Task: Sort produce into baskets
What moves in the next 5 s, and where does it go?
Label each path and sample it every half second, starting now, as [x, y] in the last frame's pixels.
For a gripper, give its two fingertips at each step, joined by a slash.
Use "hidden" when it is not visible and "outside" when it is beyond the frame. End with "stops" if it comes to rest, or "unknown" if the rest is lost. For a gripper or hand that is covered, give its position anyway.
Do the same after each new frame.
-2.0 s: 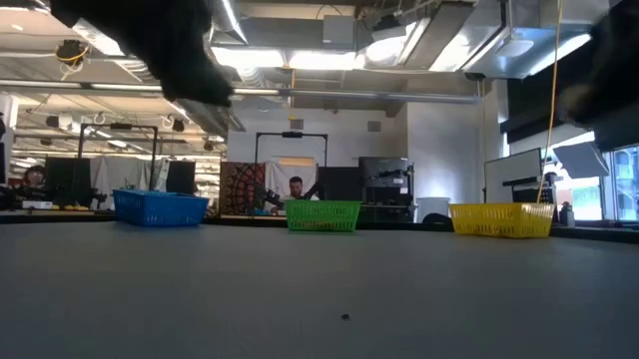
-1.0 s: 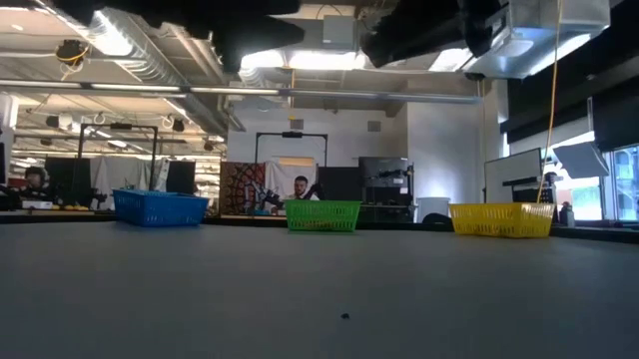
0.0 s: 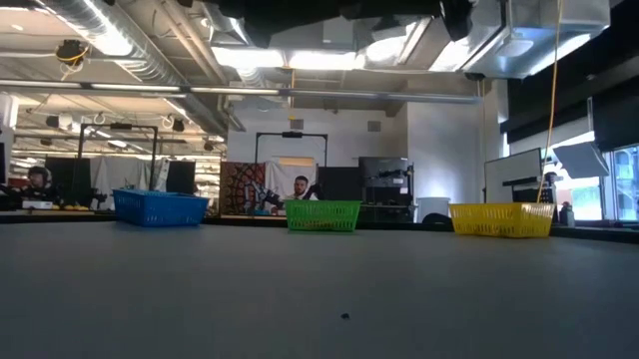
small pale produce item: [349, 8] [347, 6] [338, 10] [298, 39] [238, 82] [177, 126] [169, 148] [162, 171] [158, 184] hidden hidden
robot's left gripper: [340, 7]/outside outside outside [294, 38]/[294, 37] [209, 113]/[210, 113] [176, 141]/[176, 142] [159, 172]/[160, 173] [151, 181]/[155, 185] [159, 165]/[167, 172] [175, 142]/[187, 147] [212, 120]/[218, 114]
robot's right gripper: [338, 7]/[344, 16] [338, 8]/[343, 16] [335, 2]/[347, 21] outside [556, 38]/[533, 75] [548, 41]/[528, 75] [553, 42]/[533, 77] [553, 42]/[533, 77] [554, 43]/[534, 78] [555, 45]/[534, 79] [565, 50]/[542, 84]

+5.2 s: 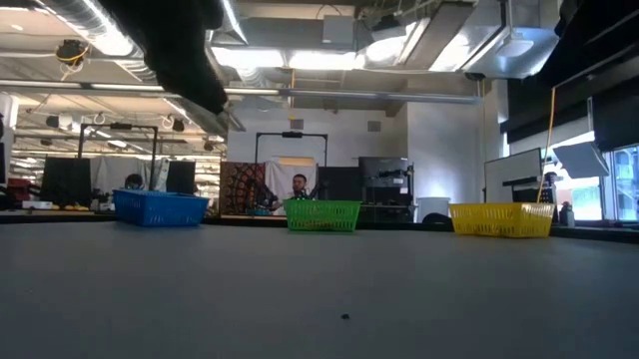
robot's left gripper: [221, 111]/[225, 102] [240, 119]/[238, 107] [266, 134]/[258, 120] [265, 138]/[257, 125] [266, 137]/[258, 126] [265, 150]/[257, 143] [265, 161]/[257, 158] stops
robot's right gripper: [573, 46]/[547, 88] outside outside outside outside outside outside outside outside outside outside

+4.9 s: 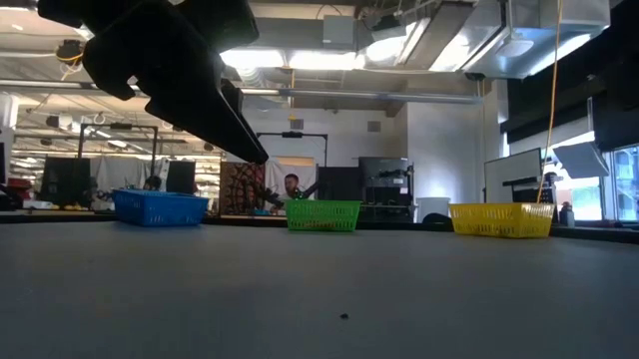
green vegetable: hidden hidden hidden hidden hidden hidden hidden [350, 87] [332, 85] [309, 73] [296, 49]
robot's left gripper: [266, 160]/[257, 158] [265, 161]/[256, 159] [264, 161]/[256, 159] [265, 161]/[257, 158] [266, 159]/[258, 156] [266, 149]/[257, 143] [271, 80]/[260, 56] [270, 59]/[257, 31] [284, 35]/[273, 2] [290, 50]/[280, 19] [291, 46]/[280, 19]
robot's right gripper: outside outside outside outside outside outside [522, 165]/[519, 165] [375, 113]/[377, 114] [317, 102]/[320, 104] [296, 77]/[299, 79] [284, 56]/[286, 58]

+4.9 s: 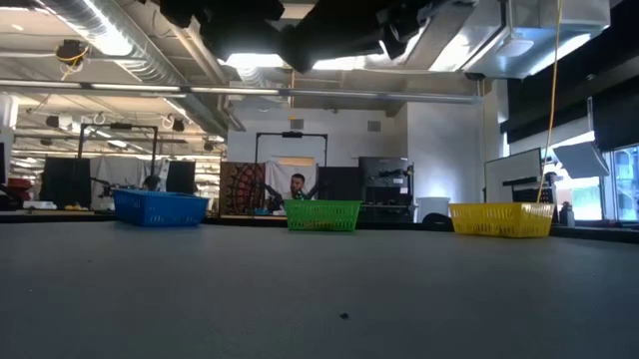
green vegetable: [297, 51] [293, 43] [274, 54] [251, 69] [228, 85] [199, 118] [170, 150] hidden hidden hidden hidden
robot's left gripper: [292, 47]/[281, 15] [289, 39]/[283, 26] [286, 36]/[284, 32] [271, 52]/[269, 49] [227, 76]/[226, 75] [187, 117]/[189, 118] [165, 150]/[168, 151] [149, 169]/[154, 171] [155, 165]/[168, 171] [176, 158]/[186, 162] [147, 187]/[161, 191]
robot's right gripper: [285, 58]/[288, 60] [279, 47]/[282, 49] [275, 47]/[279, 50] [315, 32]/[326, 52] [419, 26]/[414, 69] [445, 101]/[443, 124] [441, 102]/[440, 124] [440, 102]/[439, 124] [447, 100]/[445, 126] [547, 111]/[515, 147] [535, 119]/[508, 149]

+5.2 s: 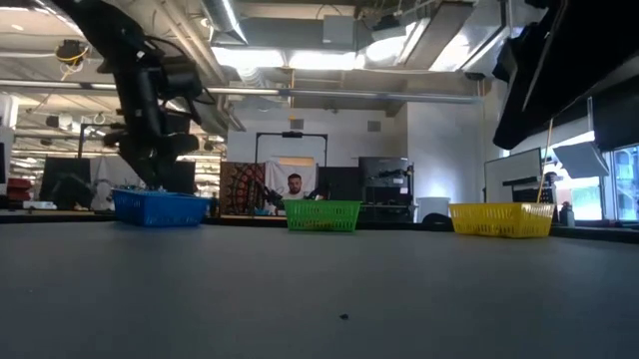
robot's left gripper: [151, 185]/[166, 188] [147, 196]/[162, 199] [144, 208]/[157, 211] [157, 213]/[164, 213] [156, 221]/[160, 221] [157, 200]/[158, 200] [185, 146]/[187, 145] [236, 58]/[235, 53] outside outside outside
robot's right gripper: [532, 124]/[505, 150] [520, 124]/[497, 148] [513, 124]/[493, 147] [509, 126]/[490, 147] [507, 132]/[490, 149] [503, 132]/[487, 148] [477, 108]/[469, 124] outside/[401, 28] outside outside outside

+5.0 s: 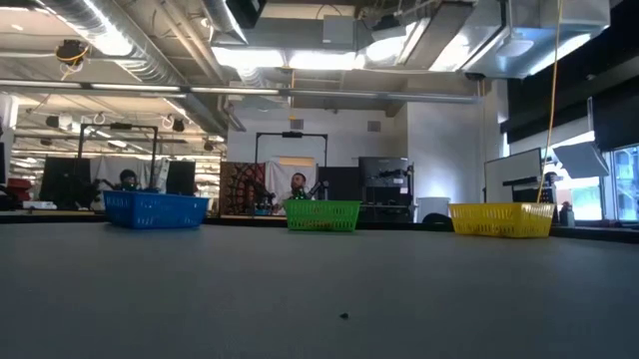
green vegetable: hidden hidden [381, 21] [454, 71] [492, 133] [501, 167] [503, 185] hidden hidden hidden hidden
robot's left gripper: outside outside [285, 20]/outside [284, 21]/outside [284, 21]/outside [285, 25]/outside stops
robot's right gripper: outside outside [390, 11]/[391, 14] [462, 62]/[463, 63] [494, 138]/[496, 136] [499, 165]/[501, 163] [503, 180]/[506, 179] [503, 193]/[510, 190] [496, 170]/[506, 168] [507, 144]/[511, 151] [601, 109]/[596, 135]

